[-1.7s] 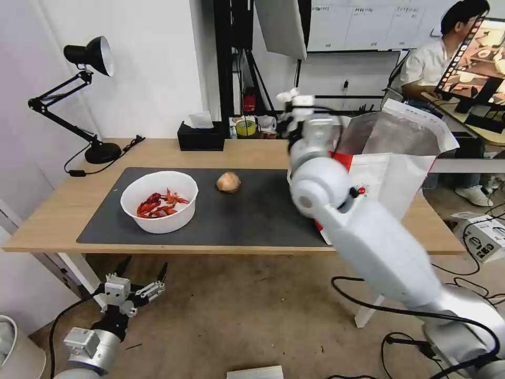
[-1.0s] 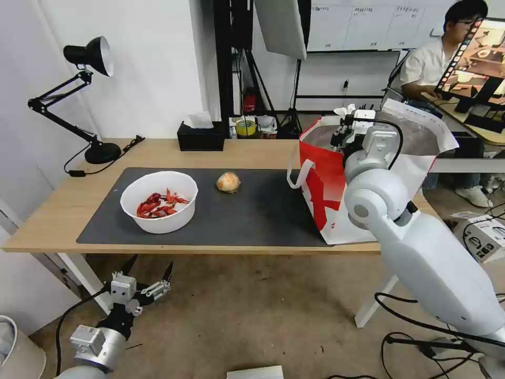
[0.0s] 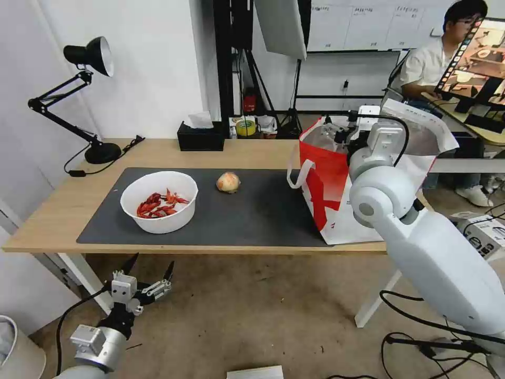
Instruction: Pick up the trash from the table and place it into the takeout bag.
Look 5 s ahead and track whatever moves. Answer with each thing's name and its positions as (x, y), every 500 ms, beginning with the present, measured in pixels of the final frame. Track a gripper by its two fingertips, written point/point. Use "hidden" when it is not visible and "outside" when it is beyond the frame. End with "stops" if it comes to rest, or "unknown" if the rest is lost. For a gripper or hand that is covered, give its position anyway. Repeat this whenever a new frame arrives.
robot's right gripper: (365, 118)/(325, 116) (305, 111)/(267, 116) (286, 158)/(252, 172) (294, 192)/(261, 207) (306, 230)/(272, 244) (317, 247)/(282, 258) (320, 253)/(285, 263) (312, 241)/(279, 251) (278, 213)/(247, 224) (258, 189)/(228, 200) (250, 163)/(221, 170)

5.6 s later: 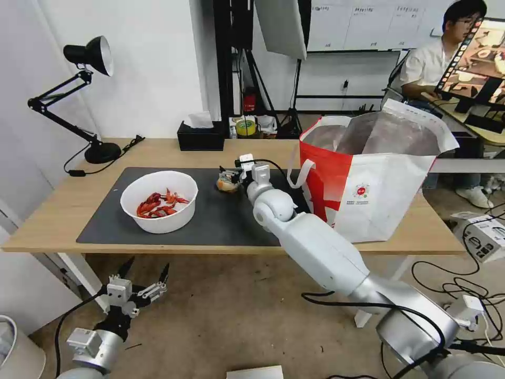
crumpled orange-stained tissue: (228, 182) (228, 182) (228, 182) (228, 182) (228, 182) (229, 182) (230, 182) (226, 169) (223, 156) (253, 133) (295, 115)
robot's right gripper: (248, 161)/(221, 167) (244, 165)/(217, 171) (244, 168)/(218, 175) (244, 171)/(219, 179) (245, 174)/(220, 182) (239, 174)/(219, 181) (233, 179)/(226, 181) (233, 174)/(232, 174) (224, 152)/(223, 152) (245, 130)/(243, 131) (302, 104)/(301, 104)

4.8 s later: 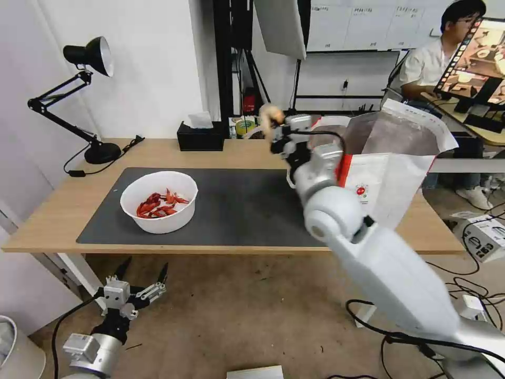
crumpled orange-stained tissue: (271, 118) (331, 110) (357, 118) hidden hidden hidden hidden hidden hidden hidden hidden
robot's right gripper: (277, 114)/(276, 114) (343, 93)/(342, 93) (362, 124)/(360, 124) (364, 123)/(349, 124) (376, 125)/(338, 126) (365, 115)/(323, 118) (332, 137)/(293, 146) (318, 174)/(281, 187) (321, 220)/(287, 232) (330, 243)/(294, 252) (334, 249)/(298, 257)

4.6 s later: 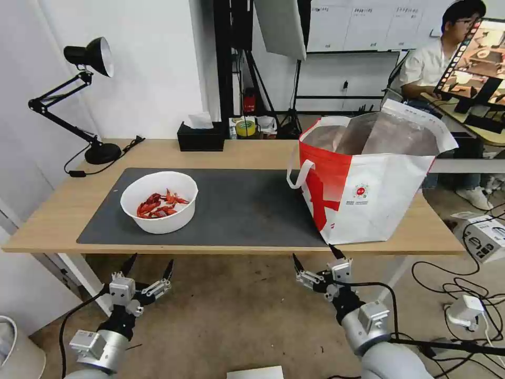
robot's left gripper: (134, 255)/(172, 261) (133, 255)/(171, 260) (134, 255)/(172, 260) (112, 229)/(151, 230) (109, 212)/(144, 206) (101, 210)/(134, 202) (101, 201)/(133, 193) (106, 199)/(137, 192) (110, 200)/(142, 193) (113, 201)/(144, 194) (117, 201)/(148, 195)

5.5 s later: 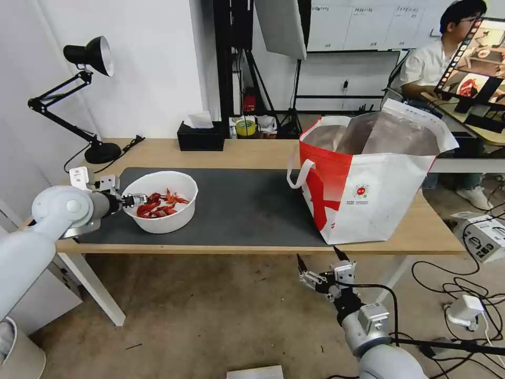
white bowl of crayfish shells: (159, 201) (160, 201) (163, 204) (171, 189) (198, 156) (227, 121) (275, 101) (325, 95) (338, 102) (346, 109) (348, 116)
robot's left gripper: (123, 202)/(147, 197) (130, 204)/(139, 202) (135, 203)/(135, 203) (141, 179)/(141, 179) (159, 144)/(159, 144) (193, 107)/(193, 107) (232, 82)/(232, 82) (286, 78)/(287, 78) (298, 85)/(298, 85) (308, 92)/(309, 92) (312, 104)/(312, 104)

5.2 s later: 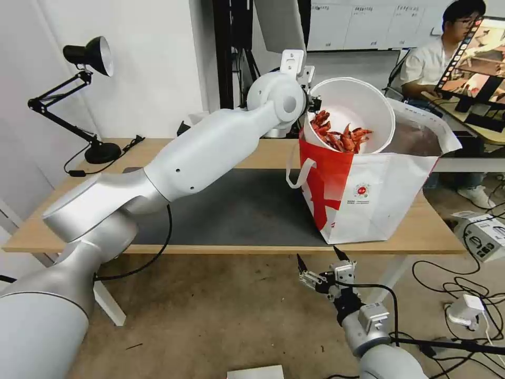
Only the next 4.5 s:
white bowl of crayfish shells: (349, 119) (353, 123) (361, 130) hidden hidden hidden hidden hidden hidden hidden
robot's left gripper: (311, 102)/(312, 102) (316, 101)/(317, 101) (325, 119)/(325, 119) (308, 124)/(326, 130) (271, 117)/(306, 124) (242, 128)/(272, 135) (218, 147)/(247, 156) (194, 174)/(223, 184) (166, 186)/(197, 194) (147, 201)/(180, 208)

